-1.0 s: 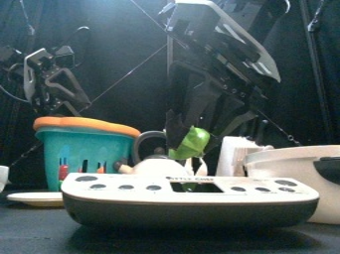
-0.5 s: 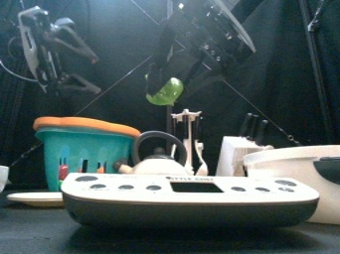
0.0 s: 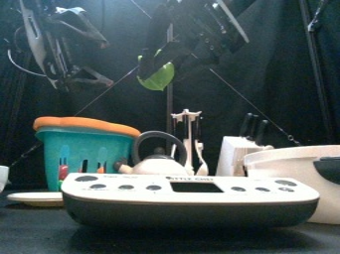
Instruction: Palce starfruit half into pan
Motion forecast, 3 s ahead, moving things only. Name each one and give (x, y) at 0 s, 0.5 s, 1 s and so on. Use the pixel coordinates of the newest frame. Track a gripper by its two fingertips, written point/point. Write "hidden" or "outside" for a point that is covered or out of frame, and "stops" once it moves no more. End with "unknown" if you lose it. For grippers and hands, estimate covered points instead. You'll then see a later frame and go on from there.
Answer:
green starfruit half: (156, 72) (150, 77) (145, 80) (141, 85) (129, 87) (80, 86) (4, 98)
left gripper: (108, 45)/(113, 84) (132, 64)/(133, 101) (138, 57)/(138, 97) (132, 60)/(132, 100) (124, 61)/(122, 101) (106, 62)/(104, 101) (106, 71)/(104, 108)
right gripper: (142, 79)/(166, 80) (135, 86)/(160, 88) (140, 95)/(154, 92) (136, 100)/(150, 98) (124, 104)/(139, 102) (73, 101)/(88, 107) (0, 106)/(4, 123)

